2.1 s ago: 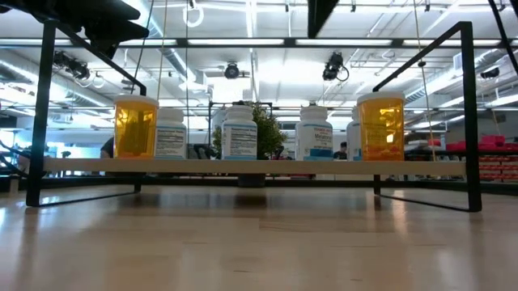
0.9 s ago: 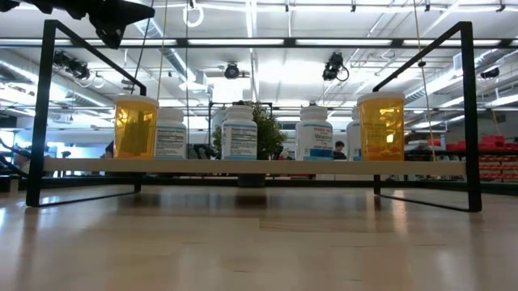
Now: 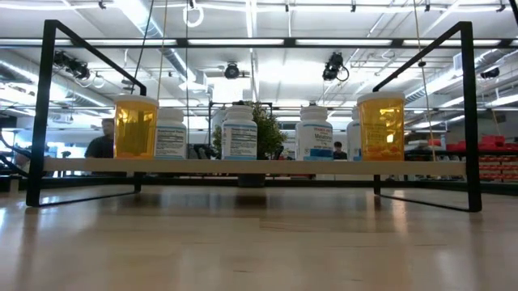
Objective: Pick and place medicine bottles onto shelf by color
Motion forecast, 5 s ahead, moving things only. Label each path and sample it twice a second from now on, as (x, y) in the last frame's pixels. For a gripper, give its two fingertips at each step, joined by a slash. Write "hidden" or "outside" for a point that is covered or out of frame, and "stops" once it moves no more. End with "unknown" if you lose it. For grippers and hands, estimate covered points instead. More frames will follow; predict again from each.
robot's left gripper: outside outside (75, 22)/(66, 6) outside outside outside outside outside outside outside (4, 6)/outside

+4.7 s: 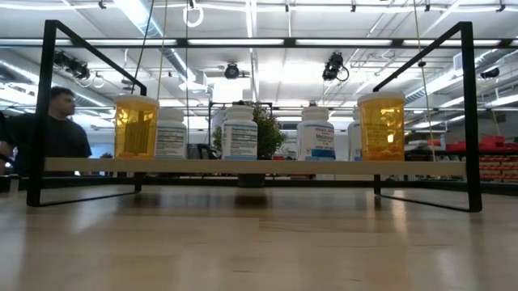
amber pill bottle with gray label: hidden (157, 23) (198, 81) (222, 119) (231, 126) (238, 128) (237, 128) (237, 128) (237, 128) (240, 128) (227, 129)
robot's left gripper: outside (109, 17)/outside (198, 84)/(200, 68) (216, 123)/(217, 114) (220, 136)/(220, 130) (233, 111)/(234, 99) (226, 104)/(226, 92) (242, 75)/(242, 67) (246, 93)/(246, 93) (246, 102)/(246, 102) (235, 102)/(235, 102)

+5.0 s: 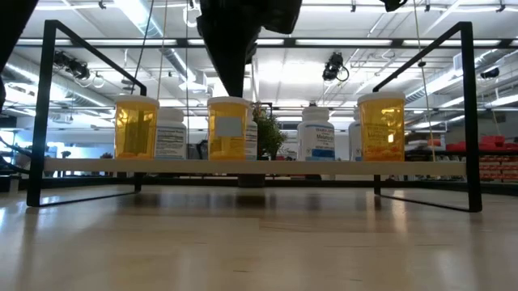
amber pill bottle with gray label: (227, 129) (221, 129) (217, 128) stops
robot's left gripper: (235, 102)/(235, 102) (227, 105)/(227, 104) (219, 106)/(218, 105) (230, 87)/(230, 81) (237, 50)/(236, 49) outside (274, 8)/(274, 8) outside outside outside outside

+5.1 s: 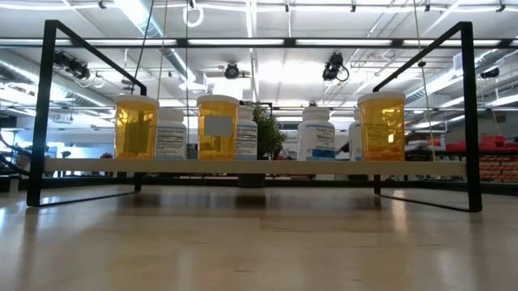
plain amber pill bottle: hidden hidden hidden hidden hidden (333, 34) (291, 84) (295, 115) (297, 128) stops
robot's right gripper: outside outside outside outside outside (356, 0)/(319, 19) (298, 61)/(282, 75) (297, 110)/(284, 116) (303, 108)/(288, 117) (302, 106)/(286, 115) (315, 88)/(298, 100)

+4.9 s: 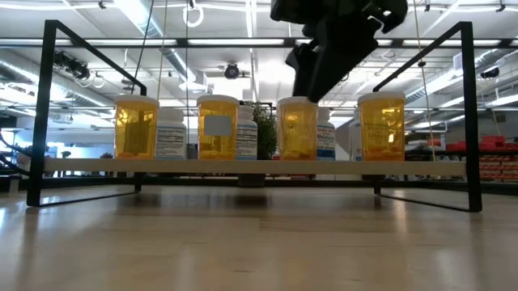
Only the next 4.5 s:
robot's left gripper: outside outside outside outside (157, 11)/(157, 11) (134, 24)/(134, 24) (133, 63)/(133, 63) (130, 59)/(129, 58) stops
robot's right gripper: (311, 98)/(293, 108) (311, 1)/(304, 17) outside (371, 21)/(369, 24) (393, 30)/(391, 33) (407, 59)/(405, 62) (417, 64)/(413, 66) stops

